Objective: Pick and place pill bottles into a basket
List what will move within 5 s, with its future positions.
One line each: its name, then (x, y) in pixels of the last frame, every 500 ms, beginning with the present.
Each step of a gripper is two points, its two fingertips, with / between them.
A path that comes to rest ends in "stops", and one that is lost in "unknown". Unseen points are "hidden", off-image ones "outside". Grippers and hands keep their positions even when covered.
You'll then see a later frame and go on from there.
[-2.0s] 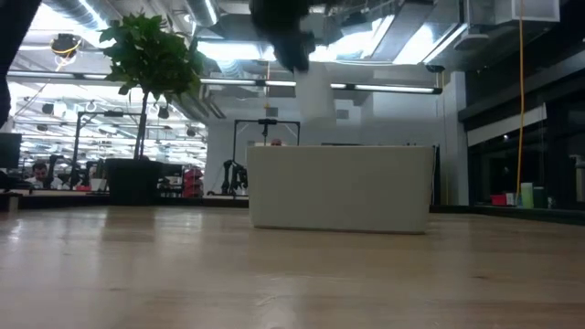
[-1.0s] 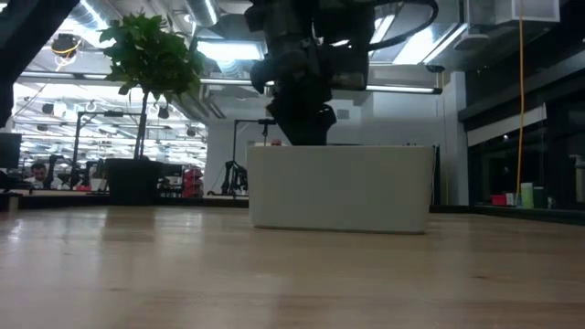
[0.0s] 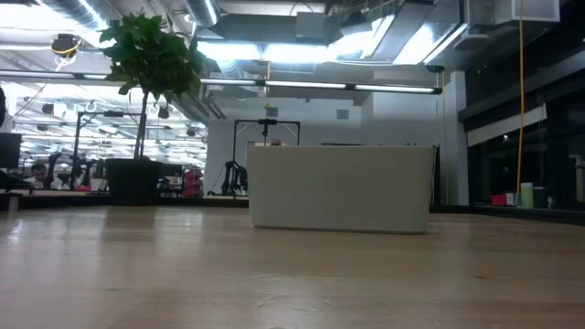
robot's left gripper: outside outside (93, 25)/outside outside outside outside outside outside outside (6, 48)/outside outside
robot's right gripper: outside outside/(183, 11) (352, 8)/(348, 24) outside/(442, 7) (438, 40)/(438, 45) (436, 25)/(432, 33) (440, 19)/(434, 27) (440, 19)/(434, 27) (439, 19)/(433, 27) (441, 21)/(435, 28) (472, 16)/(468, 25)

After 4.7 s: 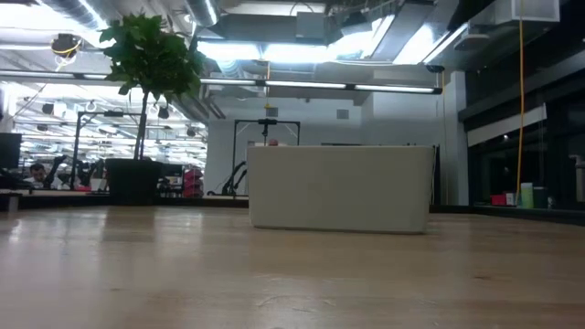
white pill bottle: hidden (357, 26) (378, 94) hidden hidden hidden hidden hidden hidden hidden hidden
robot's left gripper: outside (351, 28)/(355, 7) (383, 102)/(387, 90) (378, 142)/(378, 135) (387, 139)/(388, 133) (384, 167)/(385, 161) (381, 178)/(382, 172) (370, 192)/(371, 187) (370, 192)/(371, 186) (375, 150)/(377, 139) (330, 27)/outside
robot's right gripper: (454, 26)/(448, 31) (476, 12)/(474, 21) (475, 13)/(475, 23) (466, 19)/(467, 27) (464, 23)/(464, 30) (465, 23)/(464, 29) (465, 24)/(464, 29) (465, 24)/(464, 29) (465, 24)/(464, 29) (466, 24)/(465, 30) (484, 9)/(481, 19)

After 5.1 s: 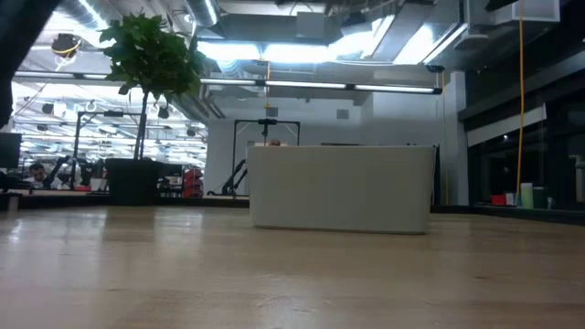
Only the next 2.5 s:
robot's left gripper: (322, 4)/outside outside (164, 15)/outside (174, 105)/(178, 80) (156, 144)/(164, 118) (163, 107)/(162, 76)
robot's right gripper: outside/(486, 13) outside outside/(498, 25) (508, 49)/(483, 81) (512, 86)/(486, 110) (512, 85)/(485, 109)

